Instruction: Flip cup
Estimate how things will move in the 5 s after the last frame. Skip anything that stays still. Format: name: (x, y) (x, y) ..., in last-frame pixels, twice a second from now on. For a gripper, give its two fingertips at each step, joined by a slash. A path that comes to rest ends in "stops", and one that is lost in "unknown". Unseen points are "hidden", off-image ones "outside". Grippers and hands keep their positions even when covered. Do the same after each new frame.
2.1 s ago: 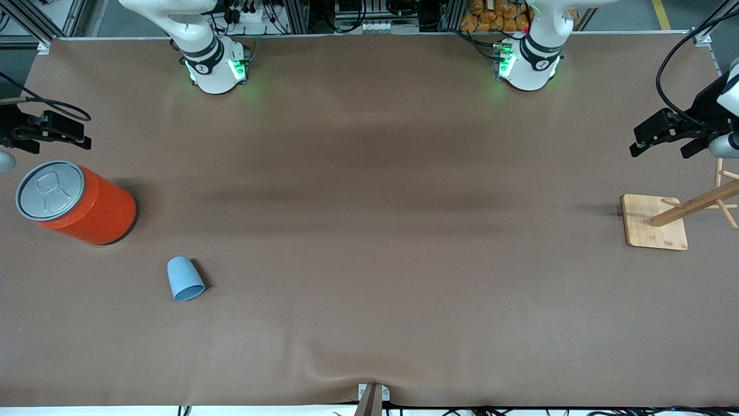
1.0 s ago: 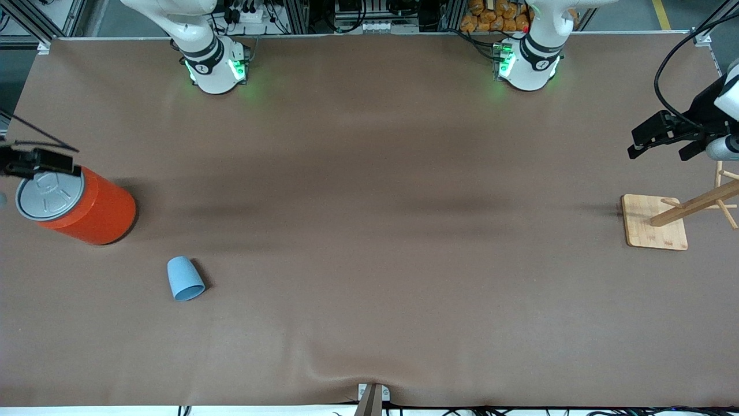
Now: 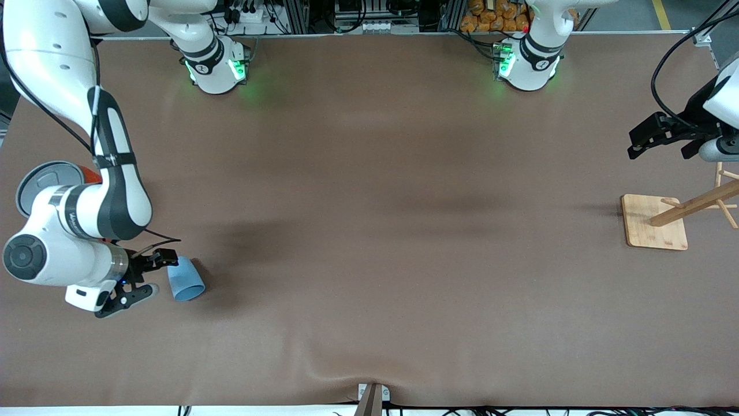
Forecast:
light blue cup: (186, 278) (186, 278) (186, 278) (203, 280) (286, 259) (348, 232) stops
robot's left gripper: (632, 156)/(681, 155) (631, 156)/(680, 154) (631, 156)/(680, 154) (631, 155)/(680, 154) (629, 155)/(678, 154) (627, 156)/(675, 155) (620, 158)/(667, 157) (609, 165)/(654, 164) (546, 184)/(580, 187) (465, 224)/(489, 224) (399, 234)/(418, 234)
robot's right gripper: (143, 278)/(175, 262) (158, 285)/(186, 265) (167, 287)/(193, 267) (183, 283)/(202, 265) (273, 273)/(282, 247) (347, 242)/(346, 218) (344, 249)/(342, 220) (327, 247)/(328, 214) (252, 267)/(265, 231) (234, 260)/(259, 229) (185, 260)/(218, 236)

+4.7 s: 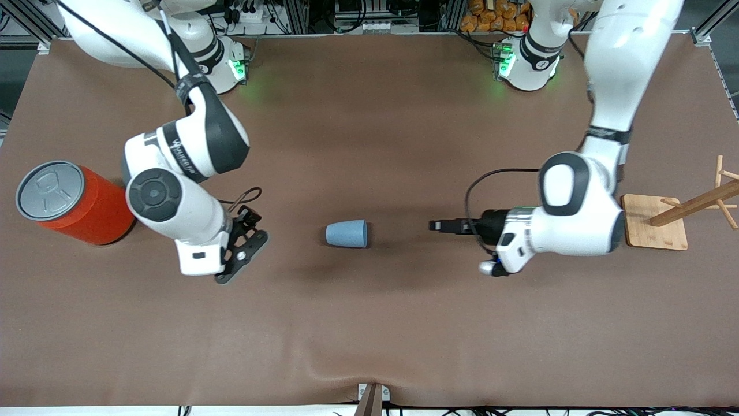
light blue cup: (348, 233) (348, 233) (348, 233) (348, 233) (347, 233) (349, 233) (357, 233) (393, 237) hidden hidden hidden
robot's left gripper: (429, 227)/(451, 226) (384, 237)/(402, 237) (360, 236)/(377, 236) (351, 233)/(367, 234) (346, 229)/(359, 231) (349, 232)/(350, 232) (351, 230)/(353, 230) (385, 231)/(387, 231) (472, 237)/(474, 238) (514, 221)/(516, 221) (530, 218)/(532, 218)
robot's right gripper: (223, 259)/(252, 231) (174, 254)/(209, 234) (159, 235)/(198, 219) (102, 230)/(144, 222) (112, 216)/(153, 208) (95, 184)/(139, 179) (50, 152)/(99, 147) (53, 150)/(102, 143) (54, 148)/(101, 146) (57, 152)/(104, 150) (66, 158)/(112, 156)

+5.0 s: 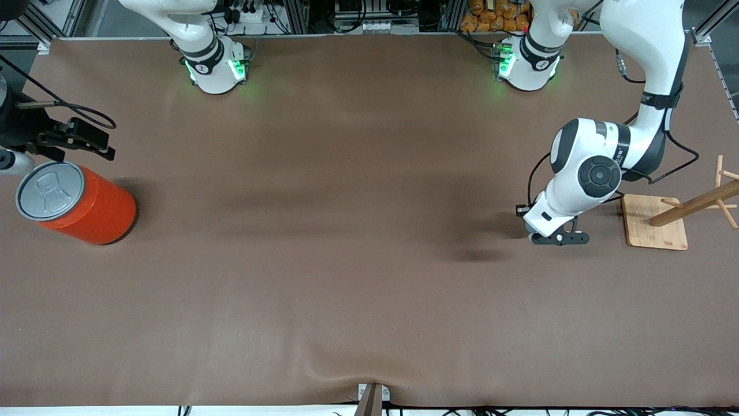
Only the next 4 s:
robot's left gripper: (530, 218)/(532, 218) (521, 220)/(533, 220) (514, 220)/(549, 220) (535, 226)/(575, 225) (571, 228)/(613, 225) (605, 182)/(652, 180) (626, 130)/(677, 128) (619, 159)/(668, 157) (631, 161)/(677, 159)
robot's right gripper: (66, 158)/(112, 156) (48, 166)/(94, 166) (47, 166)/(94, 165) (47, 153)/(95, 154) (35, 149)/(85, 151) stops

